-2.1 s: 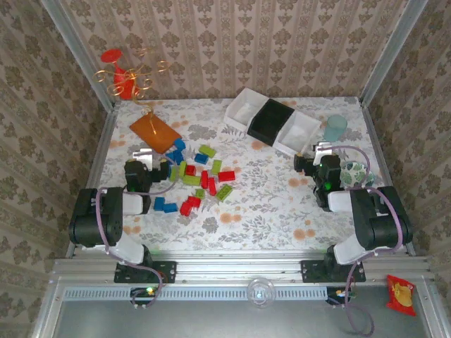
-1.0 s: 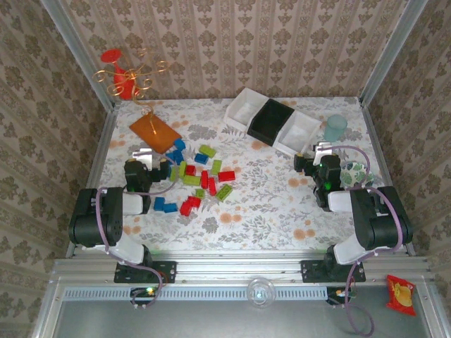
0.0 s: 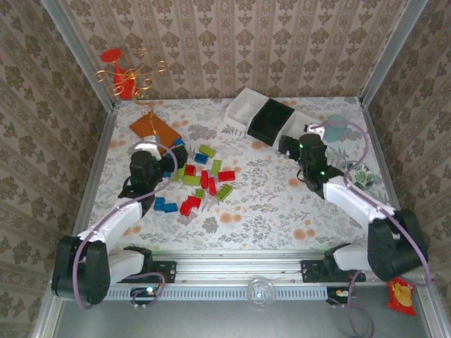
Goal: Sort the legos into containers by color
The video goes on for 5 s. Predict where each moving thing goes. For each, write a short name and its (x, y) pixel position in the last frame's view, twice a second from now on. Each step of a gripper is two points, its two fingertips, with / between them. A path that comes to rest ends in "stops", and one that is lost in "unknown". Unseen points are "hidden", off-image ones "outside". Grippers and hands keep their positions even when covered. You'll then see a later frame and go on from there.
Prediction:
white and black three-compartment tray: (272, 123) (272, 123) (271, 124) (265, 127) (261, 129) stops
robot's left gripper: (159, 151)/(181, 146) (181, 148)/(203, 148) (187, 152)/(208, 153) (191, 162)/(212, 165) (189, 162)/(211, 165) (168, 166)/(192, 166) (172, 167)/(194, 167) (171, 166)/(194, 166) (172, 167)/(194, 166) (173, 167)/(195, 166) (187, 167)/(209, 170)
robot's right gripper: (288, 138)/(312, 144) (274, 127)/(294, 131) (280, 125)/(291, 128) (279, 128)/(285, 129) (269, 134)/(284, 132) (232, 168)/(254, 160) (219, 177)/(239, 171) (219, 177)/(235, 172) (226, 173)/(243, 170) (231, 174)/(244, 171) (271, 138)/(285, 140)

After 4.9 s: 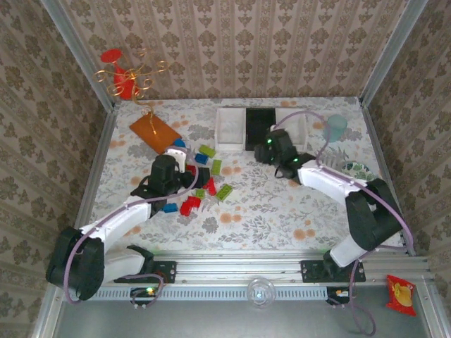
robot's left gripper: (185, 167)/(207, 169) (187, 167)/(209, 170) (185, 169)/(208, 173) (170, 178)/(191, 177) (171, 177)/(192, 177) (172, 175)/(192, 176) (198, 169)/(216, 174) (216, 153)/(234, 161) (201, 156)/(223, 163) (168, 174)/(192, 174) (157, 171)/(175, 167)
robot's right gripper: (260, 151)/(275, 151) (281, 114)/(294, 118) (282, 120)/(302, 125) (234, 188)/(253, 175) (219, 204)/(235, 187) (219, 195)/(228, 184) (247, 146)/(260, 143) (250, 117)/(264, 117) (252, 117)/(272, 117) (250, 151)/(270, 148) (251, 166)/(271, 161)

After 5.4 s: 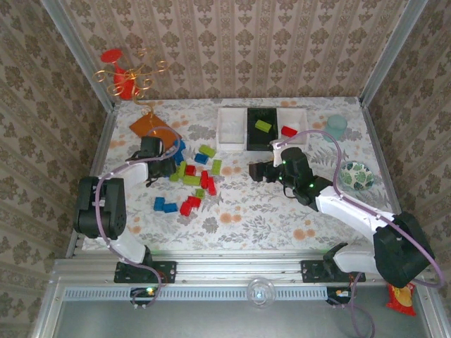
blue lego brick: (166, 170) hidden hidden (233, 130) (229, 130) stops
blue lego brick: (170, 158) (170, 158) hidden hidden hidden hidden hidden hidden hidden hidden (228, 123)
robot's left gripper: (160, 169)/(171, 167) (161, 169)/(167, 167) (202, 131)/(209, 131) (226, 118)/(234, 118) (204, 127)/(221, 130) (160, 154)/(177, 152) (164, 157)/(175, 155) (165, 157)/(172, 155) (192, 134)/(199, 134) (228, 118)/(235, 119) (219, 124)/(234, 127)

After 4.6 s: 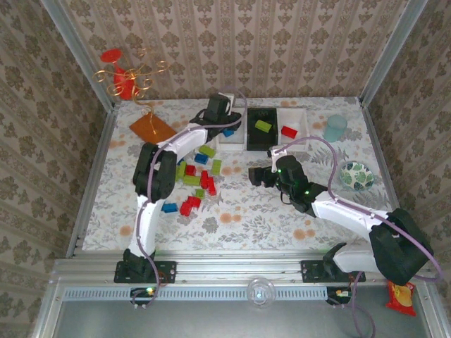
red lego brick: (190, 170) (190, 170) hidden hidden hidden hidden hidden hidden hidden hidden (293, 124)
robot's left gripper: (230, 117)/(238, 118) (211, 131)/(226, 133) (186, 163)/(202, 165) (187, 164)/(199, 166) (188, 167)/(197, 169) (188, 169)/(197, 170) (189, 162)/(196, 163) (213, 138)/(220, 139) (265, 125)/(271, 127) (284, 120)/(292, 122) (264, 131)/(276, 134)
robot's right gripper: (253, 168)/(274, 164) (253, 169)/(274, 164) (244, 173)/(265, 165) (244, 173)/(265, 165) (245, 173)/(266, 165) (245, 173)/(267, 165) (245, 173)/(267, 165) (256, 163)/(279, 158) (287, 159)/(312, 161) (288, 158)/(312, 161) (284, 158)/(308, 160)

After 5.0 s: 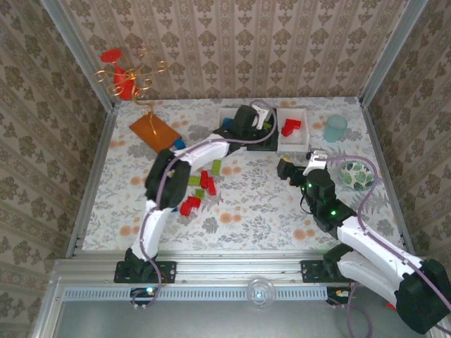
green lego brick: hidden hidden (182, 169) (182, 169) hidden (228, 125) hidden (264, 135) stops
robot's left gripper: (265, 130)/(276, 134) (195, 155)/(210, 157) (174, 163)/(189, 163) (179, 167)/(189, 167) (182, 166)/(187, 166) (217, 134)/(223, 135) (253, 119)/(257, 121) (245, 124)/(257, 128) (170, 152)/(185, 151) (173, 154)/(186, 153) (175, 155)/(182, 155)
robot's right gripper: (285, 158)/(309, 160) (247, 172)/(269, 164) (242, 176)/(263, 167) (243, 175)/(266, 165) (244, 175)/(266, 165) (258, 166)/(283, 161) (267, 163)/(293, 161) (267, 163)/(293, 161) (241, 176)/(263, 166) (234, 180)/(255, 167) (235, 180)/(256, 167)

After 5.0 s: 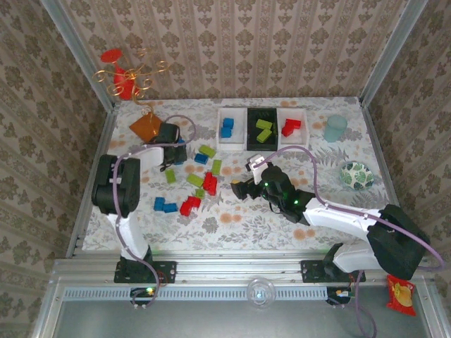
blue lego brick: (178, 156) hidden hidden (236, 130) (236, 130) (236, 130) (236, 130) (236, 130) hidden (236, 130) hidden
green lego brick: (171, 175) (171, 175) (171, 175) (171, 175) (171, 175) (171, 175) (169, 175) hidden hidden hidden (254, 135)
robot's left gripper: (175, 155)/(182, 154) (197, 130)/(204, 130) (229, 120)/(237, 121) (218, 127)/(232, 129) (170, 161)/(187, 161) (157, 173)/(173, 170) (164, 174)/(174, 173) (184, 161)/(191, 161) (237, 124)/(244, 125) (255, 118)/(263, 120) (239, 126)/(253, 130)
robot's right gripper: (235, 180)/(256, 167) (245, 174)/(269, 163) (249, 170)/(274, 161) (251, 168)/(276, 160) (246, 172)/(271, 162) (246, 173)/(270, 163) (246, 173)/(270, 163) (249, 171)/(274, 162) (269, 163)/(296, 160) stops

